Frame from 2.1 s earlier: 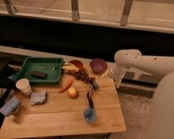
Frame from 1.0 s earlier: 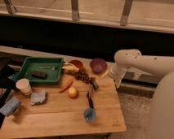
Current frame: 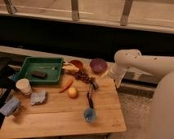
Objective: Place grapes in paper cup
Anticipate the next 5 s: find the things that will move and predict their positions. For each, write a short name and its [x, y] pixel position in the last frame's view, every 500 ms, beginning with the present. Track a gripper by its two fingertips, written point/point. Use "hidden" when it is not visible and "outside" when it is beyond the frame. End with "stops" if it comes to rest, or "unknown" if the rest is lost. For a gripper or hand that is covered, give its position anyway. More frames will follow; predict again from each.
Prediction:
robot's right gripper: [103, 78]/[118, 86] [103, 77]/[118, 84] [91, 71]/[108, 76] [84, 68]/[100, 71] [82, 70]/[98, 72] [80, 73]/[95, 75] [77, 72]/[91, 73] [76, 72]/[91, 72] [79, 74]/[93, 75] [78, 76]/[92, 78] [81, 78]/[88, 79]

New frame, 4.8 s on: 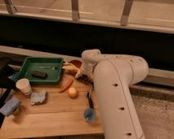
bunch of purple grapes: [84, 77] [84, 78] [84, 79] [81, 77] [74, 72] [65, 68] [55, 68] [53, 68] [39, 71] [27, 73] [21, 74]
robot's right gripper: [79, 78]/[89, 79] [84, 78]/[85, 78] [84, 78]/[85, 78] [82, 77]/[83, 77] [78, 70]/[79, 70] [66, 64]/[67, 64] [56, 64]/[57, 64] [54, 65]/[55, 65] [42, 67]/[43, 67] [27, 69]/[28, 69] [25, 70]/[26, 69]

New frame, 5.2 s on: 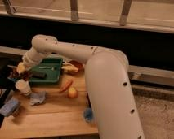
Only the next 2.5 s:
bunch of purple grapes: [20, 75] [18, 78] [18, 79] [19, 81] [20, 82] [21, 82]
robot's right gripper: [24, 70]/[25, 70] [18, 74]/[20, 74] [19, 75]/[20, 75] [14, 78]/[24, 74] [10, 80]/[28, 73] [12, 79]/[29, 72]

